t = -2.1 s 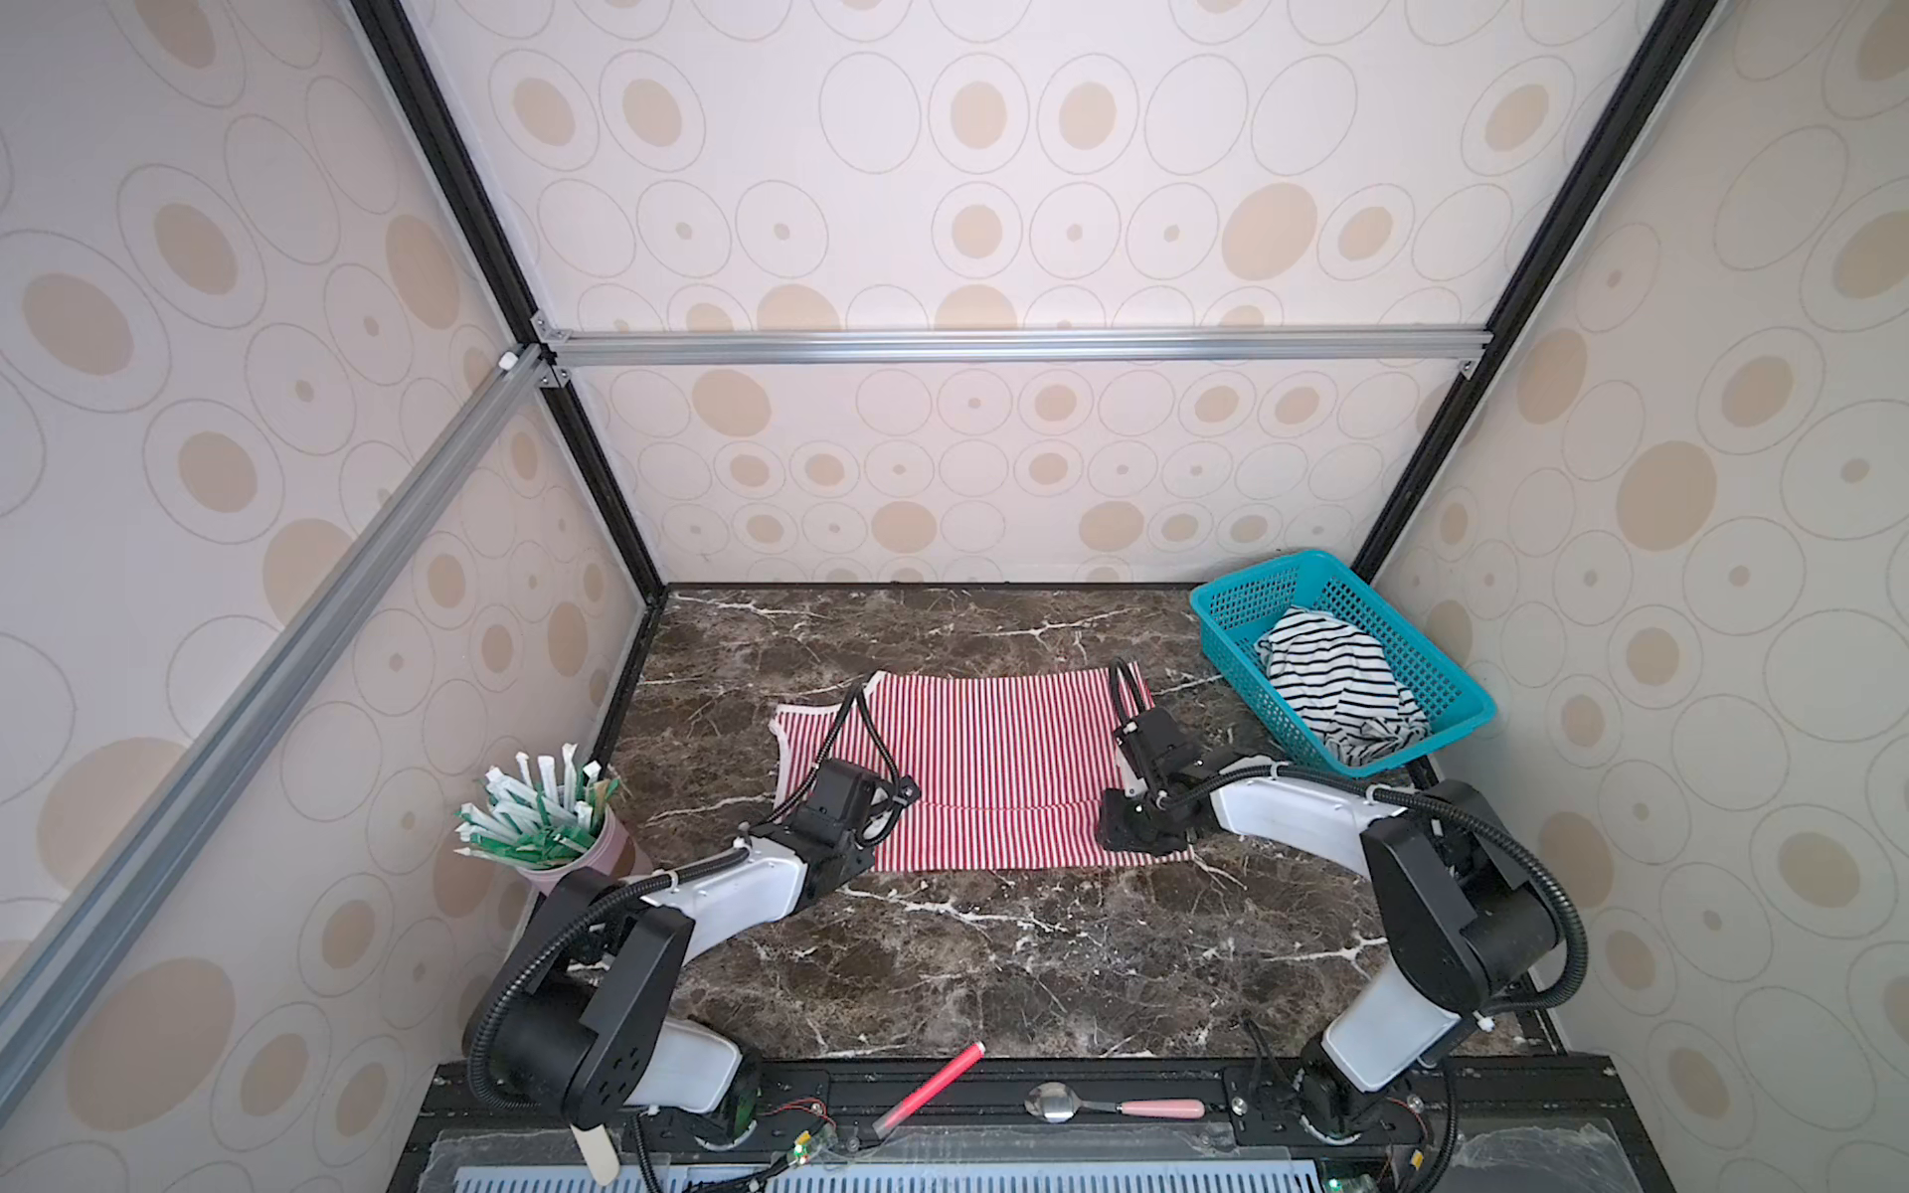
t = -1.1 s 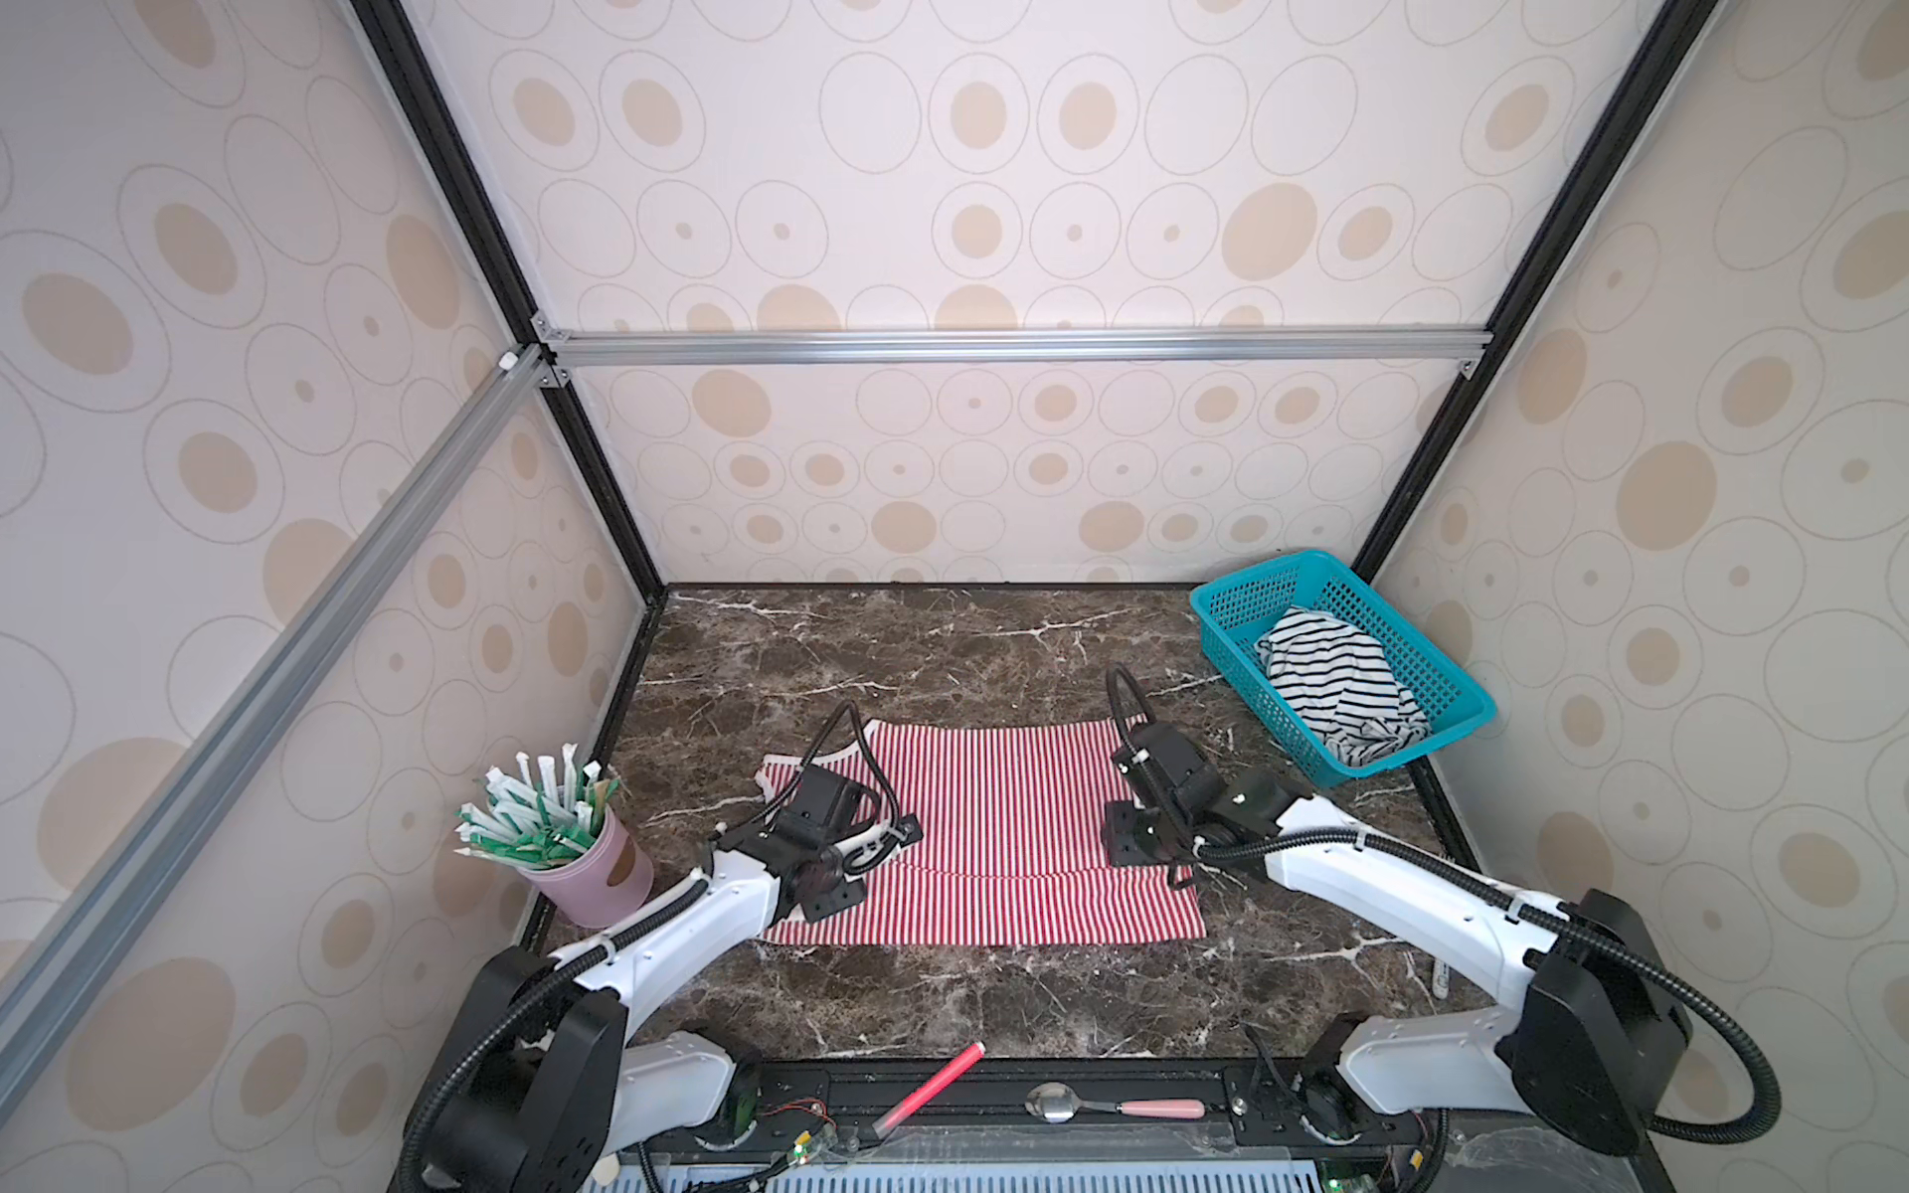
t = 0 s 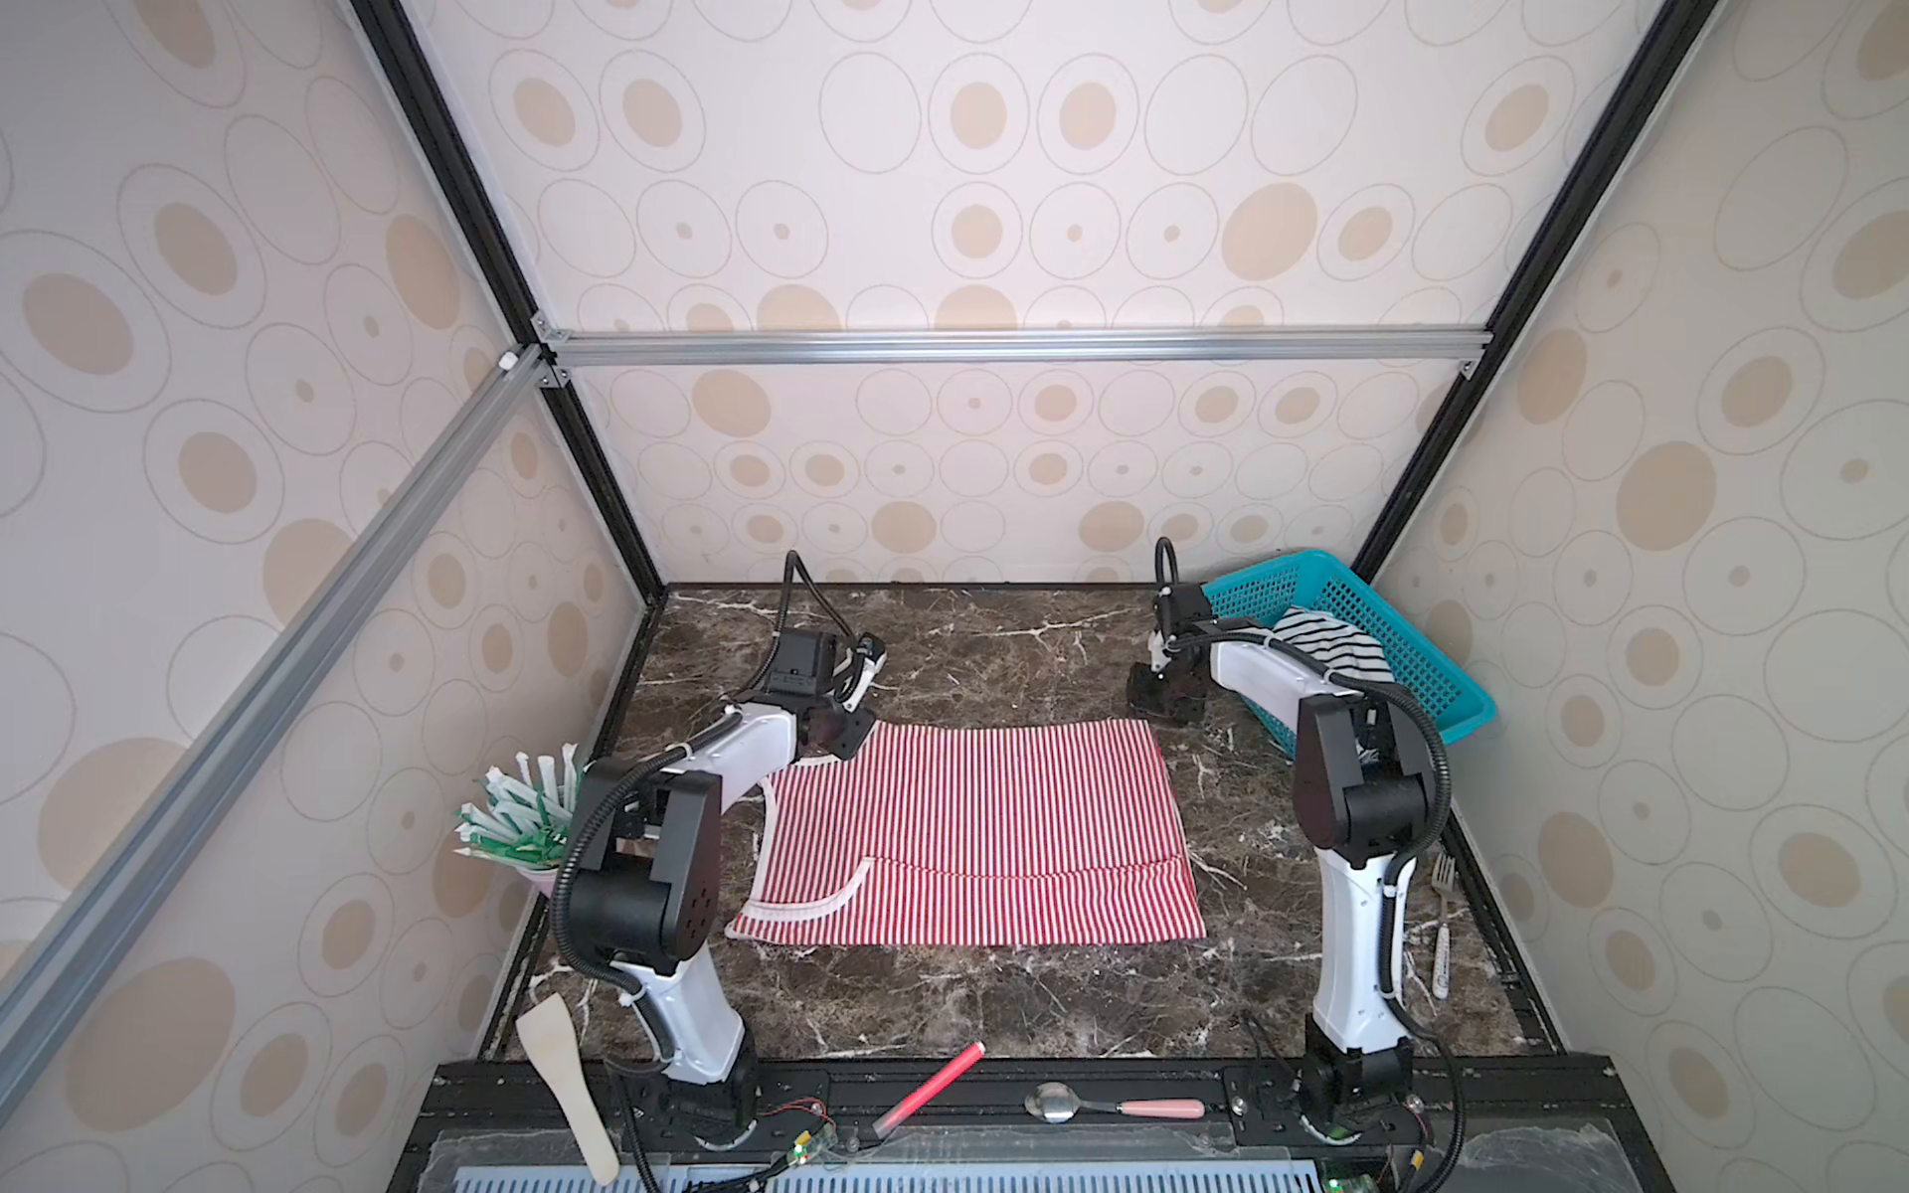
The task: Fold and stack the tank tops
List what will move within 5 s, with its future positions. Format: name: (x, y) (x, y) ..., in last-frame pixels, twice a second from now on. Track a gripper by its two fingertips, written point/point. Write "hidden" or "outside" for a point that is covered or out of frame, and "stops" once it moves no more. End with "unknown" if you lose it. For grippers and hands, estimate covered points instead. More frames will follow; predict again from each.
left gripper: (856, 743)/(871, 734) (859, 743)/(874, 734) (865, 728)/(874, 728) (869, 732)/(878, 732) (871, 734)/(880, 734) (866, 746)/(875, 743) (858, 799)/(867, 796) (862, 843)/(871, 840) (862, 856)/(874, 850) (879, 856)/(887, 852) (925, 777)/(931, 774)
right gripper: (1131, 704)/(1139, 716) (1131, 707)/(1136, 716) (1134, 707)/(1139, 713) (1134, 707)/(1139, 713) (1140, 709)/(1146, 715) (1157, 736)/(1163, 742) (1172, 786)/(1178, 792) (1177, 820)/(1183, 826) (1177, 831)/(1183, 843) (1157, 843)/(1163, 852) (1120, 871)/(1126, 880)

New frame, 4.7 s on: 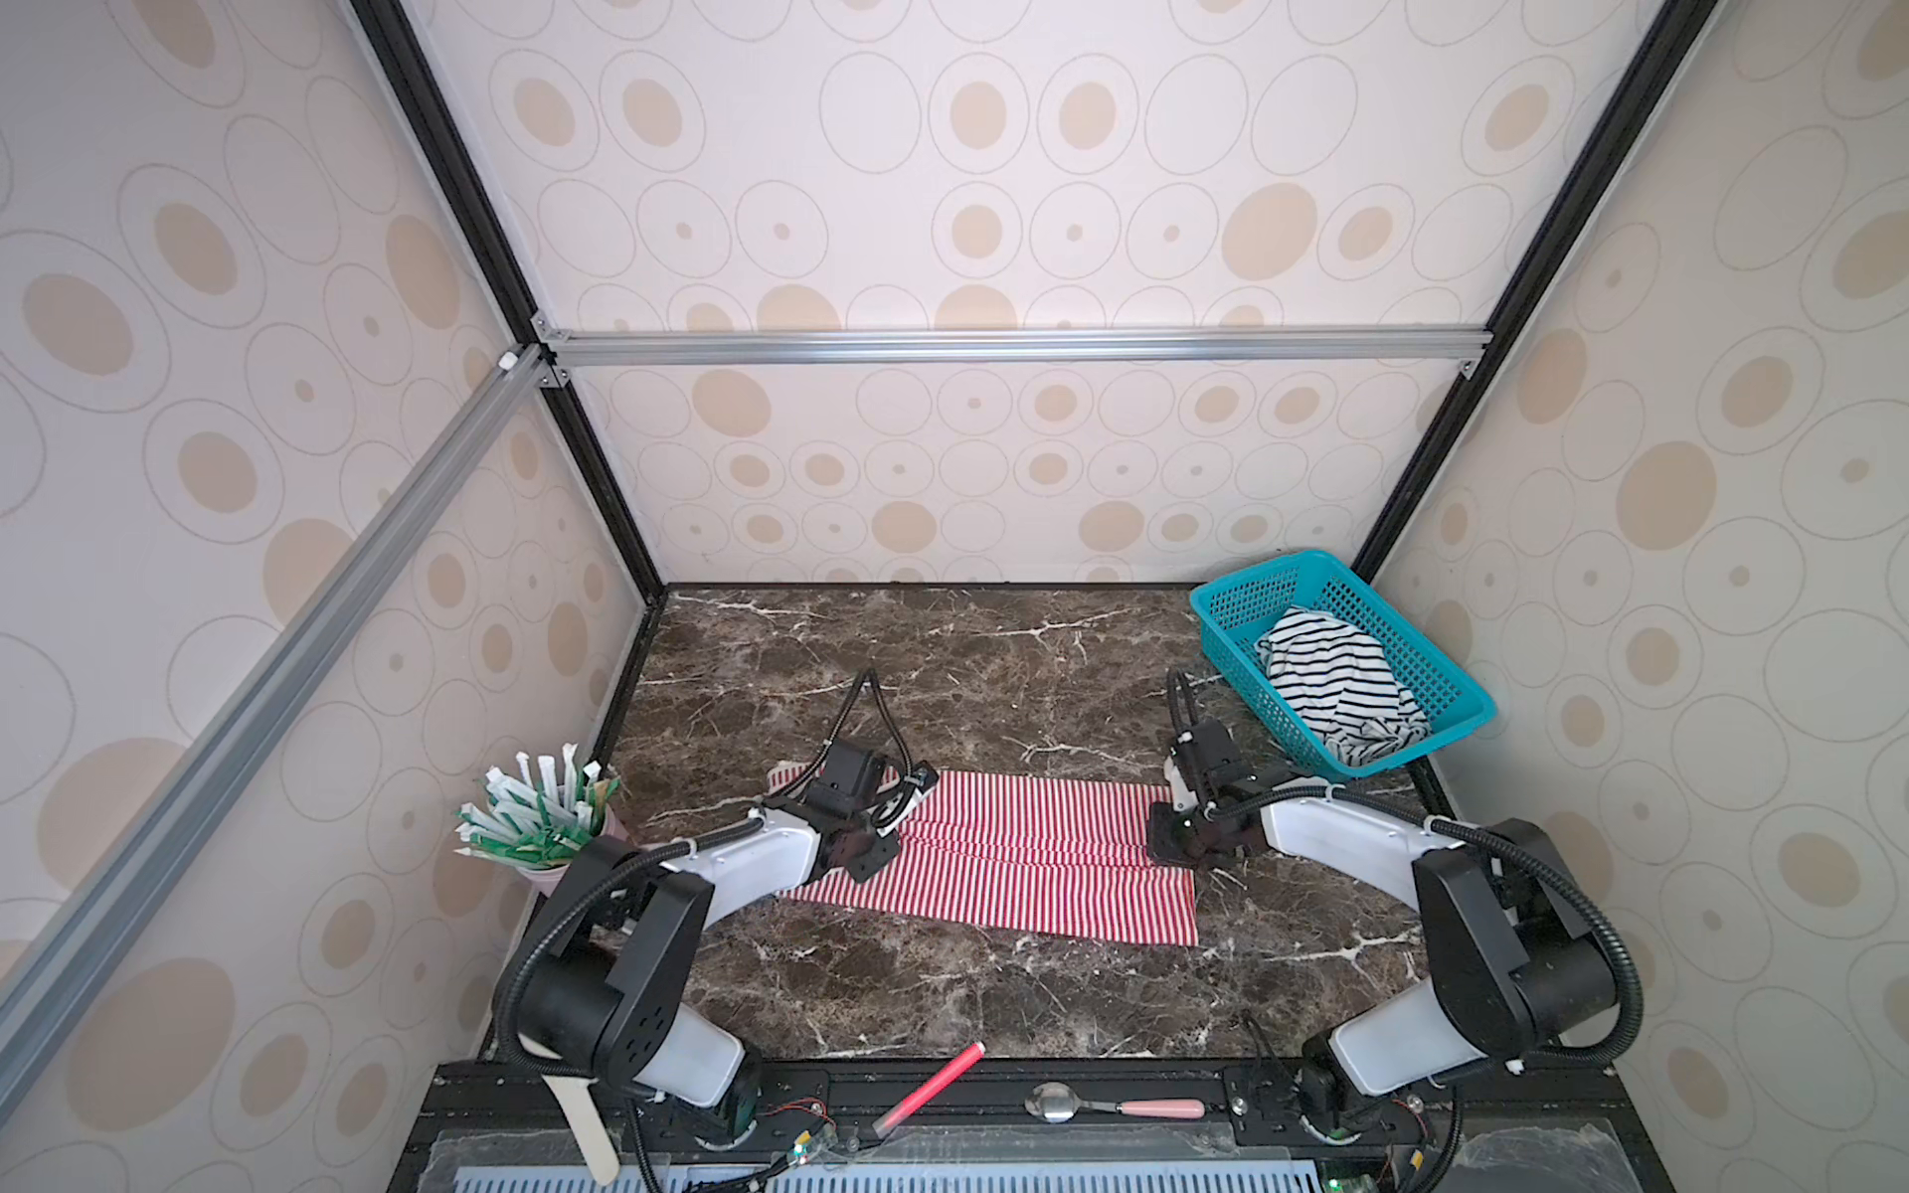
red and white striped tank top: (987, 850) (1014, 797) (1012, 797) (1008, 798) (1008, 775) stops
left gripper: (886, 856)/(892, 853) (952, 724)/(958, 721) (948, 741)/(954, 736) (940, 767)/(946, 762) (958, 743)/(963, 737) (957, 743)/(963, 737) (930, 781)/(937, 775) (916, 811)/(925, 805) (916, 818)/(925, 810) (930, 863)/(939, 854) (940, 895)/(948, 886)
right gripper: (1148, 847)/(1154, 856) (1101, 886)/(1107, 895) (1093, 881)/(1099, 890) (1091, 877)/(1097, 886) (1086, 907)/(1092, 916) (1064, 940)/(1070, 950) (1077, 939)/(1084, 953) (1075, 931)/(1084, 945) (1069, 931)/(1078, 943) (1065, 928)/(1072, 935) (1062, 905)/(1068, 911)

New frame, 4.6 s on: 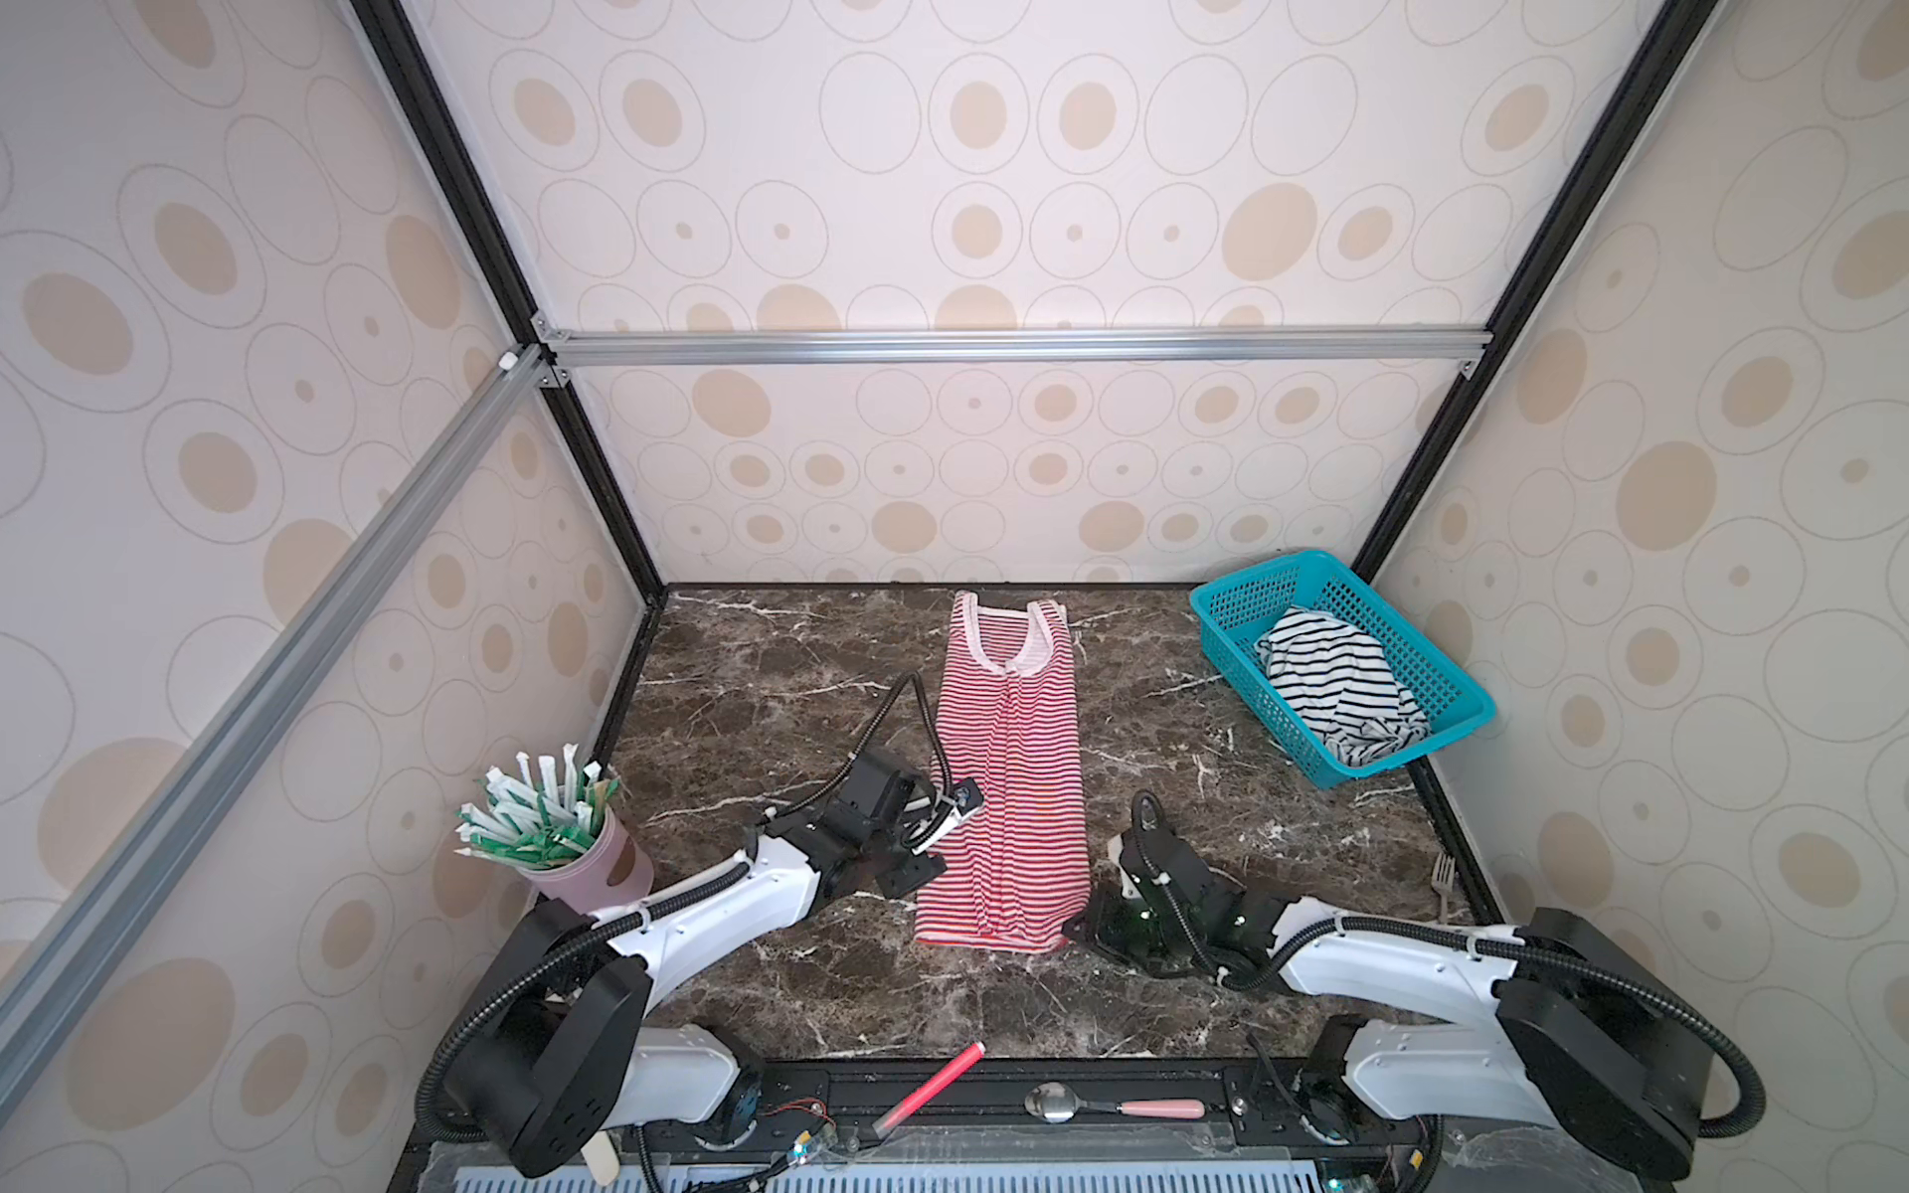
red and white striped tank top: (1005, 784) (1006, 775) (1007, 766) (1008, 761) (1011, 761) (1009, 734) (1010, 718) stops
left gripper: (934, 874)/(943, 865) (942, 900)/(949, 891) (950, 927)/(956, 918) (952, 937)/(959, 928) (949, 934)/(955, 925) (960, 855)/(966, 848) (962, 784)/(968, 778) (966, 737)/(972, 731) (969, 723)/(977, 716) (963, 734)/(972, 725) (963, 767)/(969, 761)
right gripper: (1065, 928)/(1071, 934) (1061, 899)/(1067, 905) (1058, 870)/(1064, 876) (1056, 853)/(1062, 859) (1073, 865)/(1079, 871) (1058, 806)/(1064, 812) (1055, 741)/(1061, 747) (1057, 701)/(1063, 707) (1065, 693)/(1072, 704) (1047, 716)/(1059, 728) (1047, 769)/(1053, 778)

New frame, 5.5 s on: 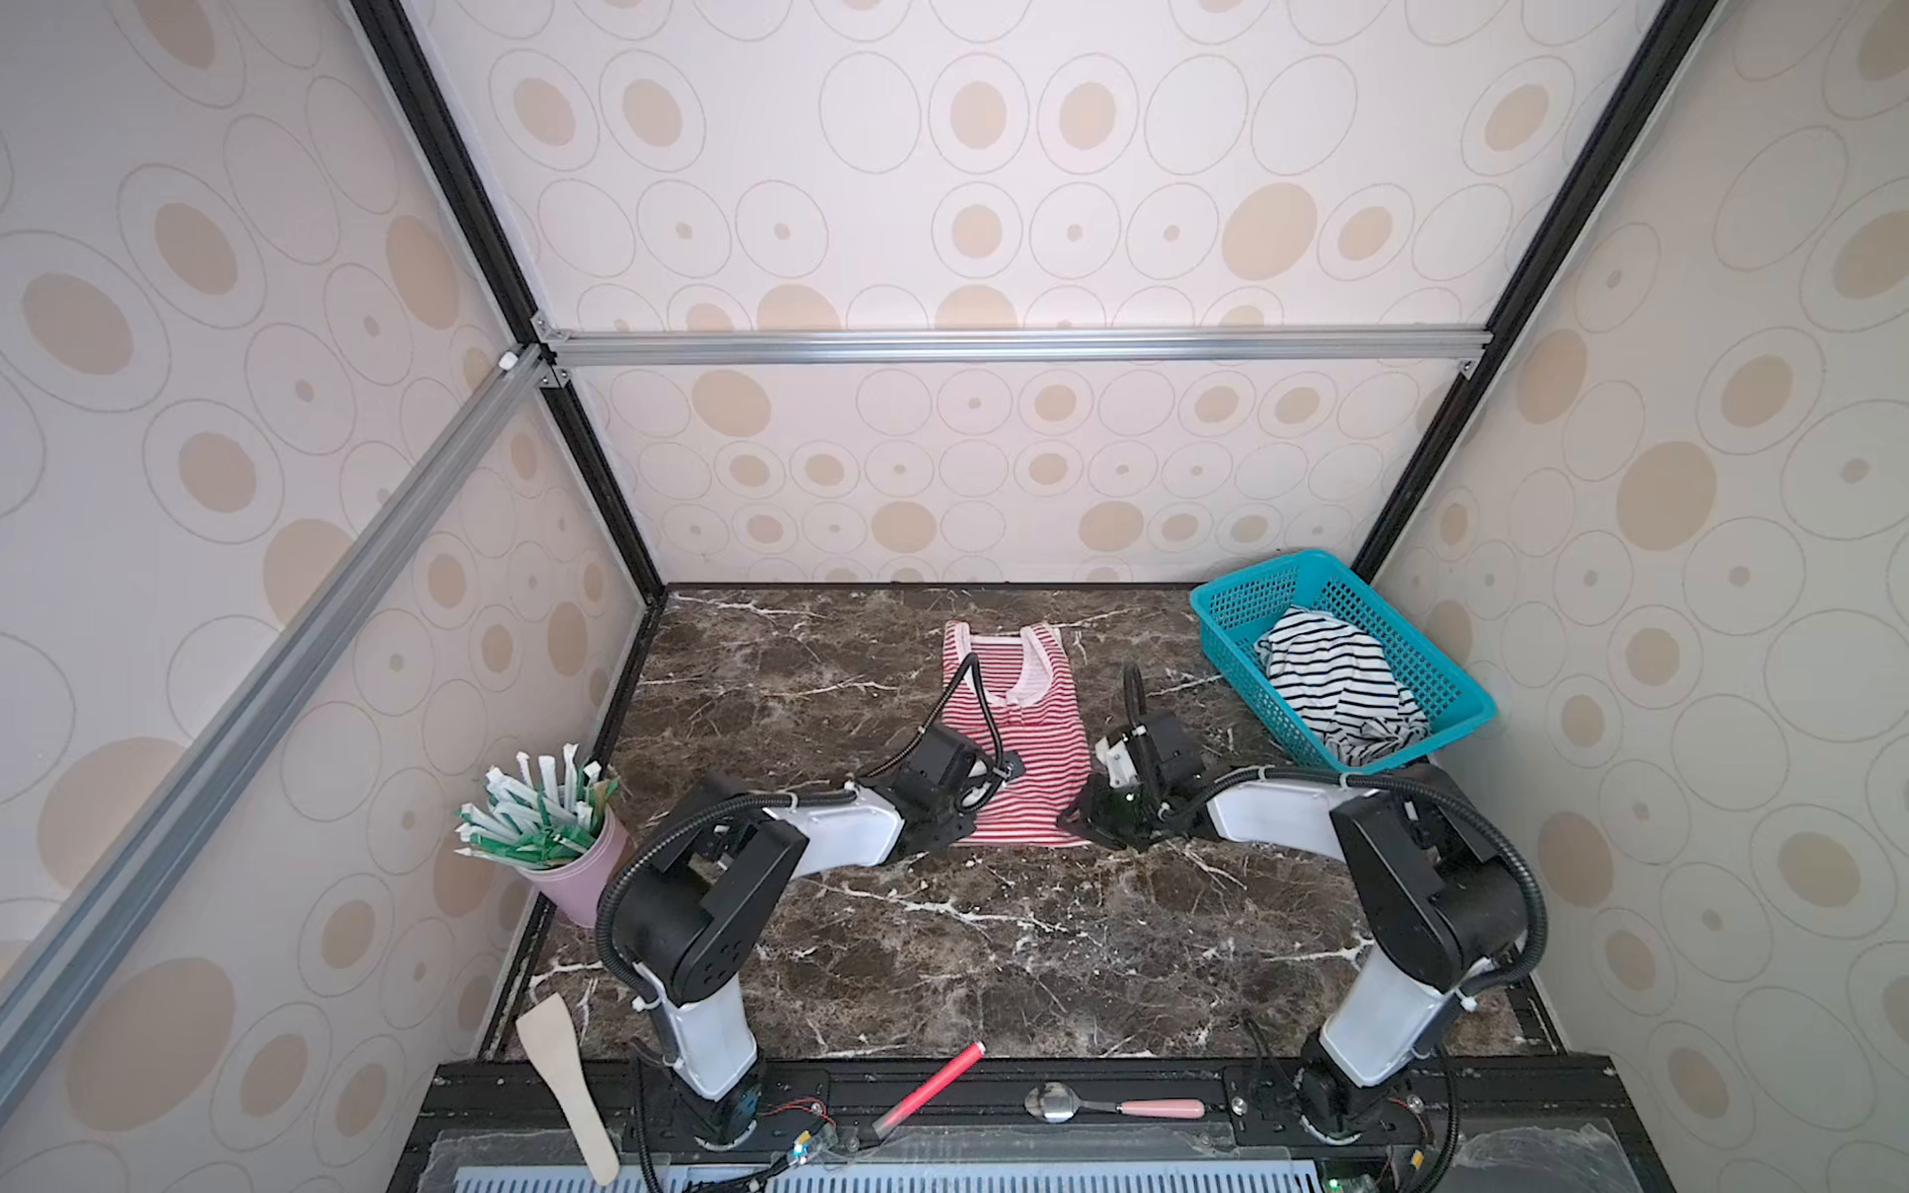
red and white striped tank top: (1014, 737) (1003, 805) (999, 832) (999, 832) (997, 829) (993, 824) (989, 819) (987, 815) (987, 810) (980, 758) (981, 726)
left gripper: (969, 829)/(975, 823) (963, 910)/(969, 902) (951, 939)/(959, 928) (944, 942)/(953, 930) (947, 953)/(956, 942) (955, 966)/(963, 956) (963, 979)/(970, 970) (974, 980)/(980, 971) (976, 955)/(982, 946) (944, 834)/(950, 825) (928, 727)/(934, 718)
right gripper: (1056, 817)/(1062, 826) (1090, 873)/(1098, 884) (1102, 907)/(1111, 921) (1104, 916)/(1113, 929) (1100, 904)/(1108, 915) (1089, 885)/(1096, 894) (1078, 867)/(1085, 873) (1076, 859)/(1082, 865) (1081, 852)/(1087, 858) (1052, 757)/(1058, 763) (1020, 662)/(1026, 669)

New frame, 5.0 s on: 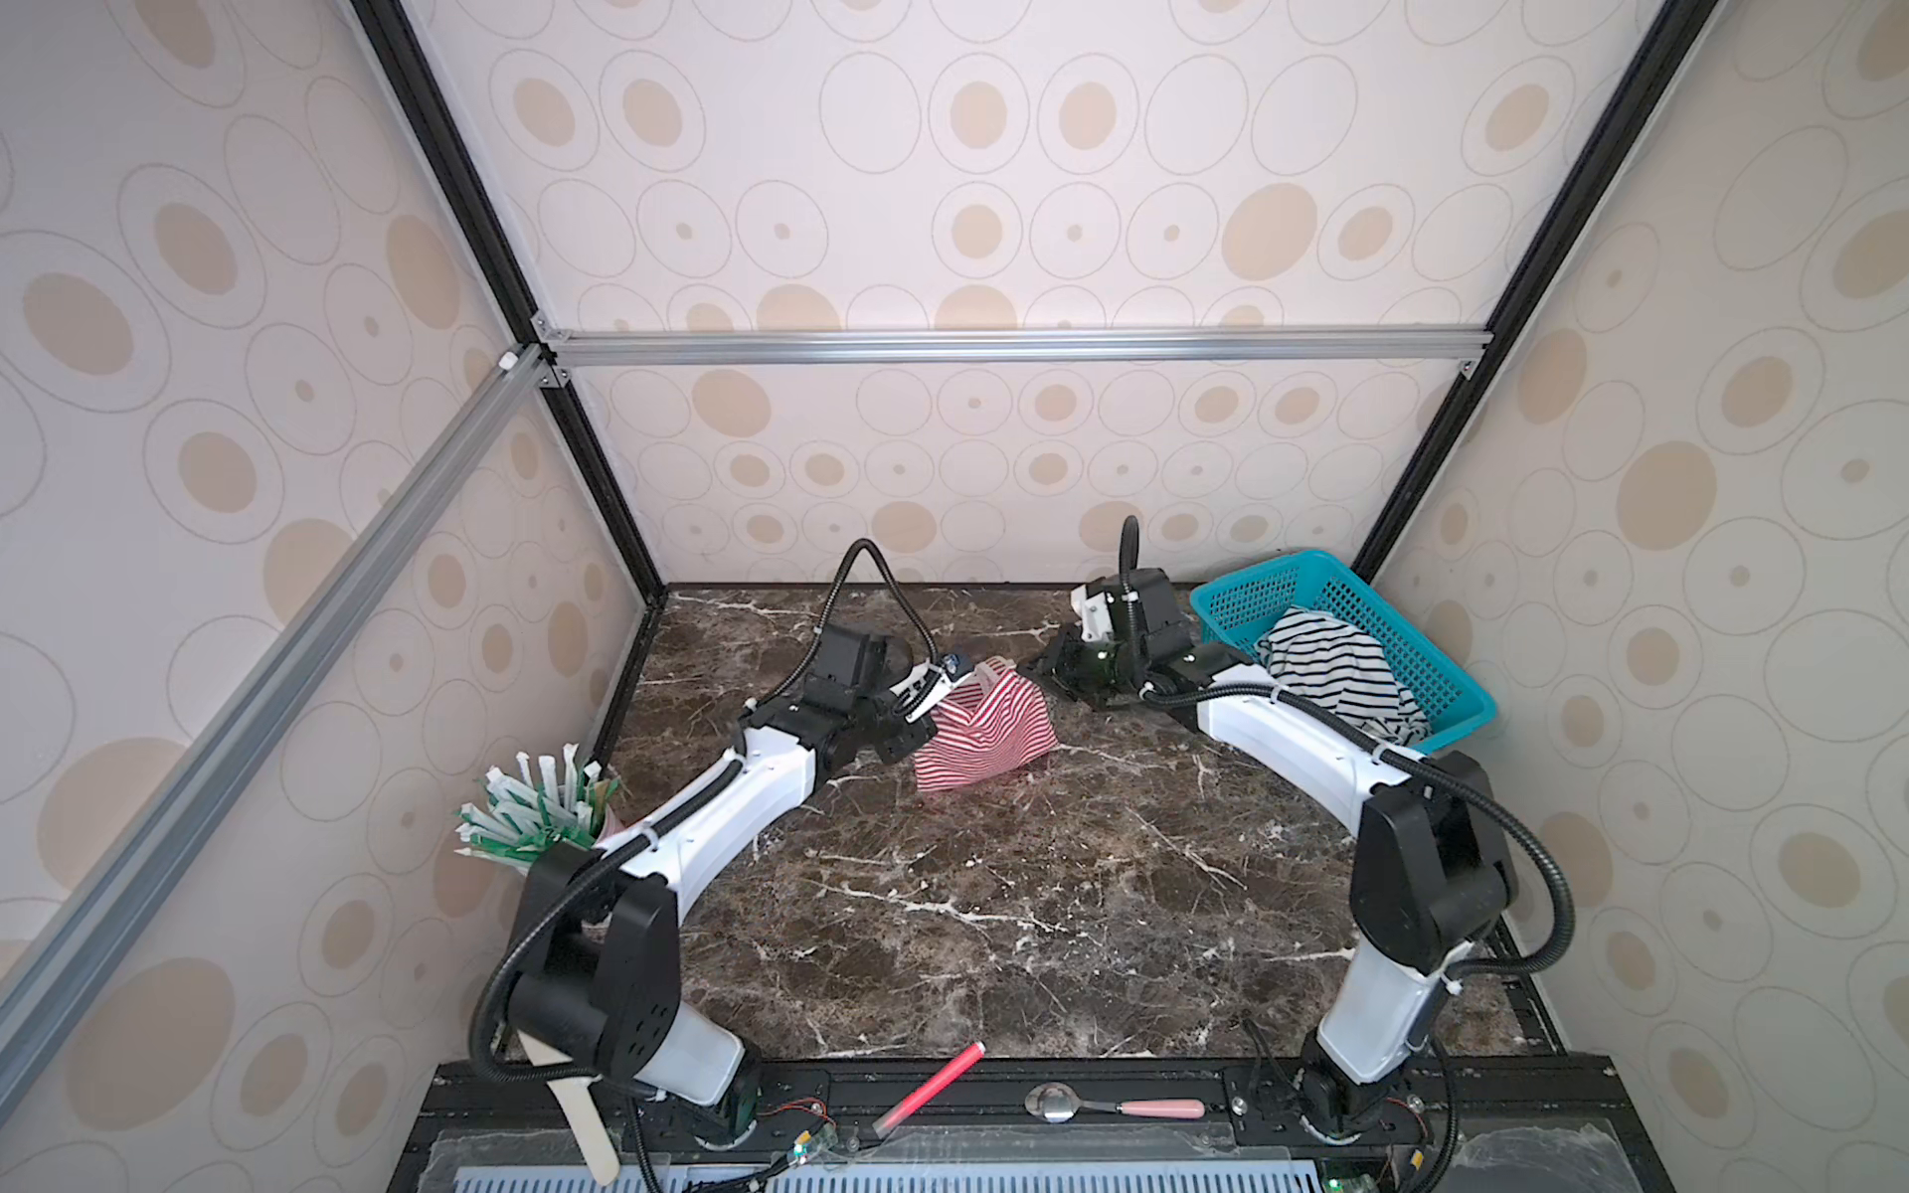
red and white striped tank top: (981, 728) (981, 695) (979, 682) (978, 680) (958, 701) (881, 749) (824, 773) (817, 769) (776, 753) (736, 757) (705, 761)
left gripper: (928, 731)/(934, 722) (928, 679)/(934, 670) (915, 663)/(925, 654) (935, 682)/(945, 675) (931, 704)/(940, 698) (854, 738)/(863, 732) (849, 776)/(858, 769) (914, 806)/(923, 797) (871, 767)/(880, 760) (828, 779)/(837, 773) (795, 790)/(804, 784)
right gripper: (1020, 665)/(1026, 671) (1025, 625)/(1031, 633) (1028, 612)/(1036, 626) (1022, 644)/(1029, 655) (996, 698)/(1004, 707) (939, 759)/(948, 768) (957, 772)/(966, 782) (1055, 749)/(1064, 761) (1070, 763)/(1079, 774) (1086, 757)/(1095, 768) (1116, 737)/(1124, 749)

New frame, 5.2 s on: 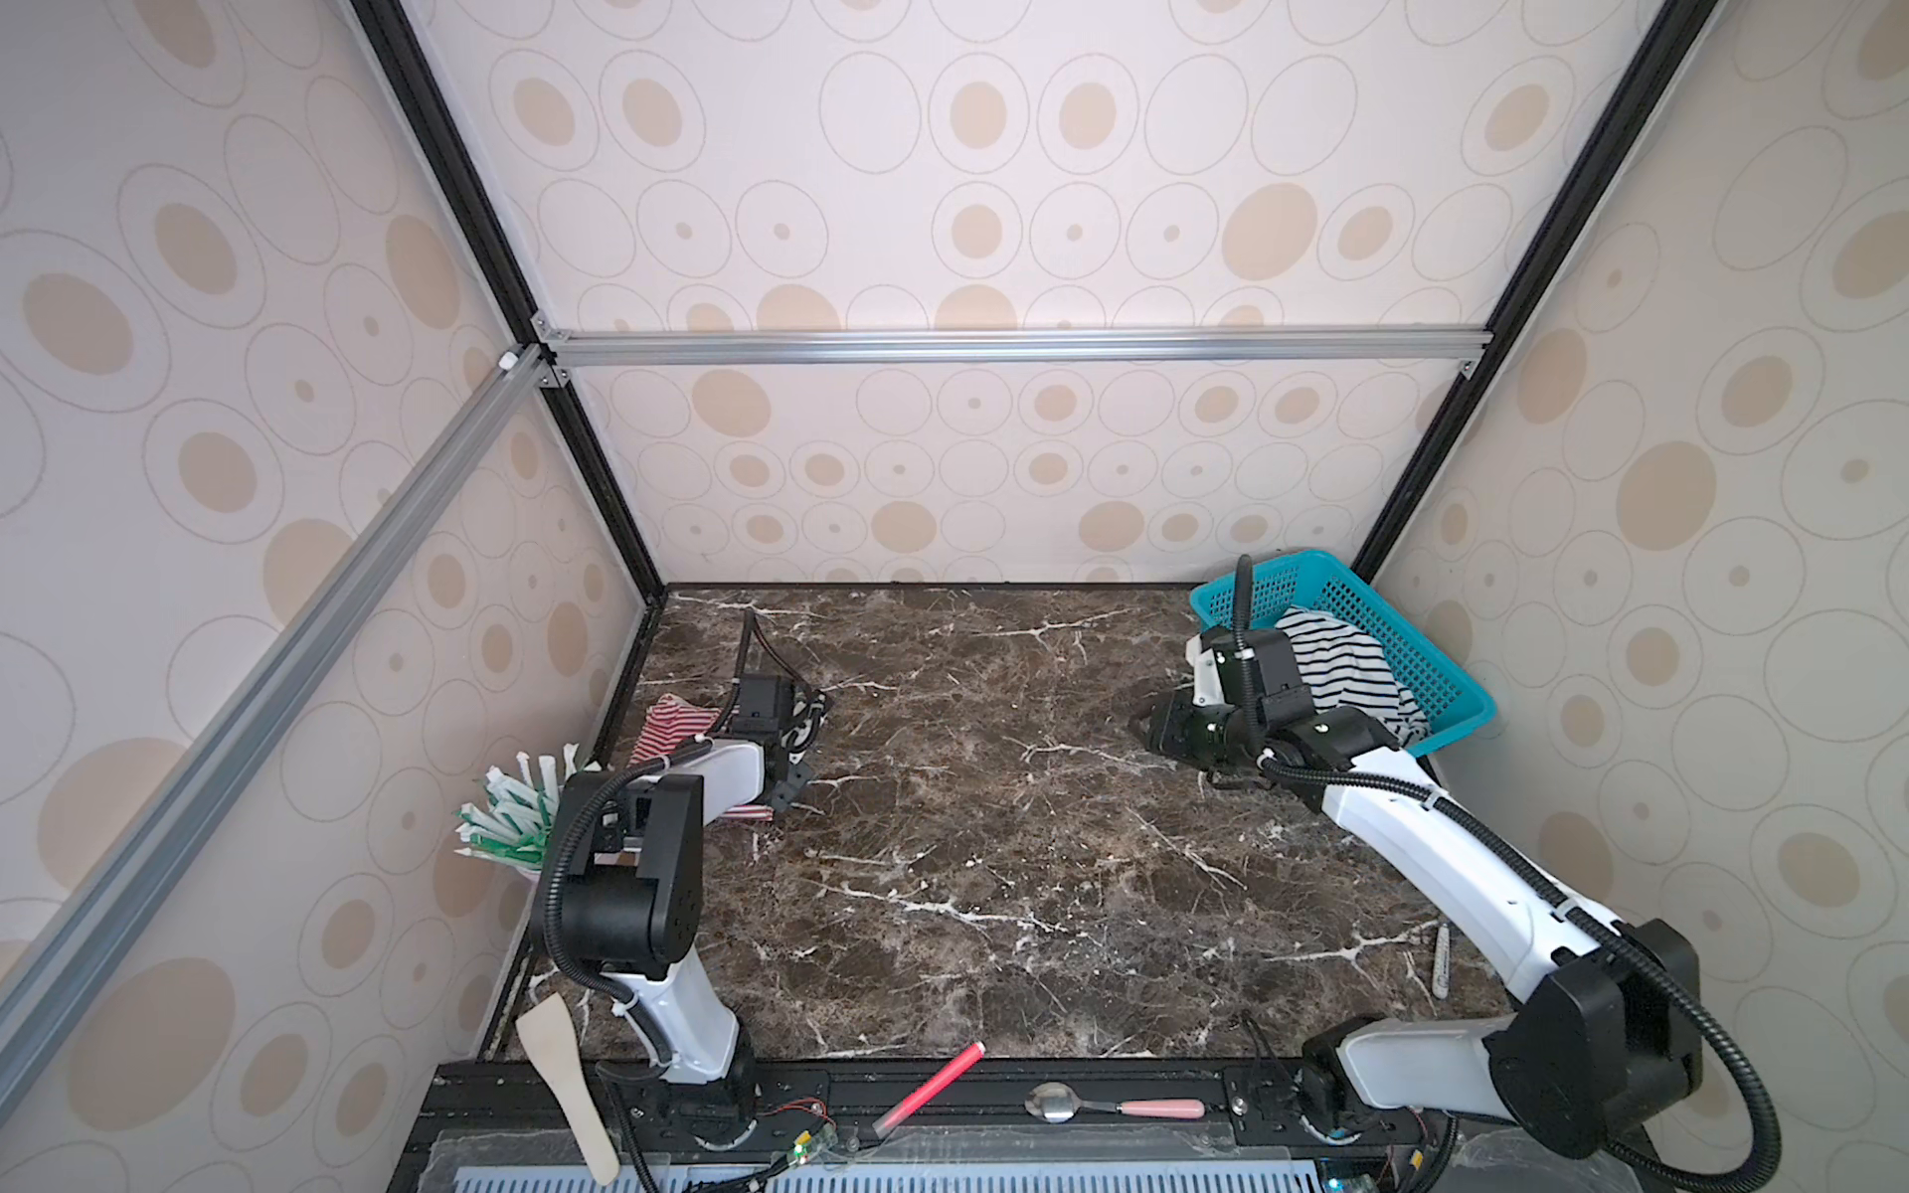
red and white striped tank top: (701, 761) (707, 760) (713, 754) (753, 743) (767, 744) (767, 746) (767, 746) (767, 742) (778, 698) stops
left gripper: (791, 790)/(799, 784) (789, 767)/(798, 761) (763, 764)/(772, 758) (797, 730)/(806, 724) (816, 739)/(825, 733) (829, 743)/(838, 737) (817, 729)/(826, 724) (776, 752)/(785, 746) (791, 708)/(800, 703) (800, 688)/(811, 682) (835, 716)/(846, 709)
right gripper: (1134, 722)/(1142, 734) (1145, 711)/(1154, 723) (1133, 734)/(1142, 746) (1131, 734)/(1140, 746) (1131, 734)/(1139, 746) (1135, 732)/(1144, 744) (1139, 731)/(1148, 743) (1136, 734)/(1145, 746) (1142, 729)/(1151, 741) (1222, 662)/(1235, 676) (1295, 642)/(1312, 658)

